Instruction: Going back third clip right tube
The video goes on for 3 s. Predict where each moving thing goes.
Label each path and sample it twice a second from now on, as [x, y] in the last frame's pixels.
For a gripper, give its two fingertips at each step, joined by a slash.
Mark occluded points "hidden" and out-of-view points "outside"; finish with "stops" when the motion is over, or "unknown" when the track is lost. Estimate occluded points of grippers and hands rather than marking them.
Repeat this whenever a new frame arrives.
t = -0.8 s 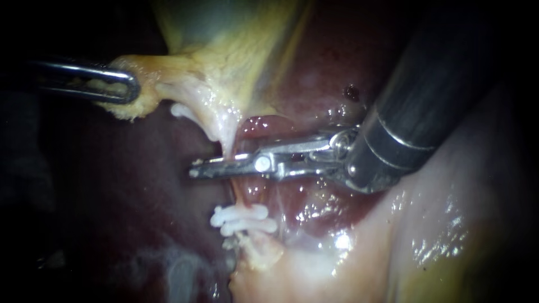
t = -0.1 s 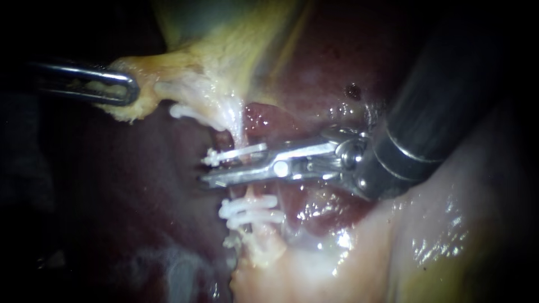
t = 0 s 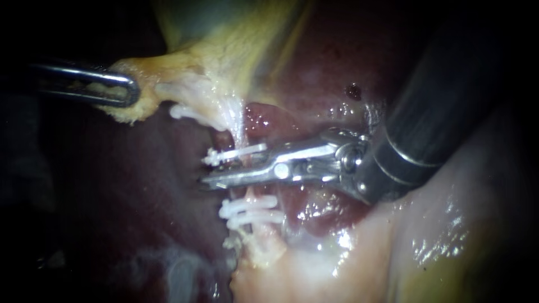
white surgical clip: [235, 154] [236, 140] [237, 146] [237, 146] [237, 146] [248, 149] [260, 151]
yellow-green gallbladder: [222, 54] [222, 52] [222, 54] [222, 54] [222, 54] [229, 56] [236, 59]
thin pink tissue tube: [248, 171] [250, 161] [250, 167] [250, 167] [250, 167] [261, 170] [271, 173]
left gripper: [138, 90]/[134, 99] [139, 93]/[135, 101] [140, 93]/[136, 102] [140, 93]/[136, 102] [140, 93]/[136, 102] [161, 103]/[156, 112] [183, 113]/[177, 122]
right gripper: [204, 176]/[201, 183] [218, 133]/[206, 181] [233, 130]/[227, 175] [277, 140]/[277, 190] [314, 149]/[317, 201] [317, 146]/[320, 199] [318, 144]/[321, 197]

